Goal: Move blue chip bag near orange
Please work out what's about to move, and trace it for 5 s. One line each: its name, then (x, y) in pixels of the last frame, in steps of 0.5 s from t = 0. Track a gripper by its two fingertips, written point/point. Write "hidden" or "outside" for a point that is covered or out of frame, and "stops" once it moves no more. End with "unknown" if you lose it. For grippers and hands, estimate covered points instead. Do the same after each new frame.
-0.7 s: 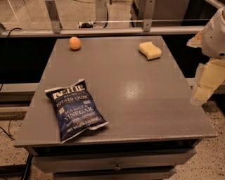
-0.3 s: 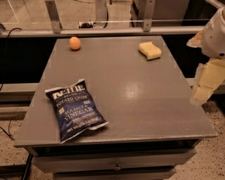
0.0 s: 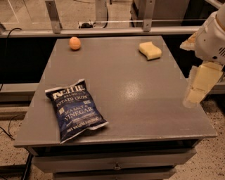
blue chip bag: (75, 110) (75, 110) (75, 110) (75, 110) (75, 110) (73, 107) (83, 95) (100, 77) (107, 65) (111, 56) (112, 43)
robot gripper: (188, 105)/(181, 47) (150, 114)/(145, 60) (120, 124)/(120, 72) (100, 130)/(103, 83) (89, 130)/(95, 91) (87, 116)/(91, 101) (97, 97)/(99, 91) (113, 73)/(115, 68) (121, 61)/(124, 55) (125, 53)/(127, 47) (125, 40)/(127, 35)

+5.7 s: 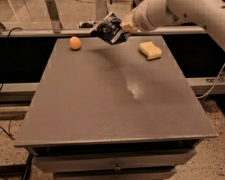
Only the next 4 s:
blue chip bag: (111, 30) (108, 29) (105, 30) (102, 33) (99, 34) (97, 35) (96, 37) stops
robot gripper: (121, 25)/(122, 22) (117, 23)/(118, 20) (112, 25)/(114, 22) (109, 28)/(110, 25) (105, 30)/(107, 27) (101, 33)/(103, 30) (94, 40)/(103, 27) (91, 46)/(111, 20) (94, 47)/(118, 14)

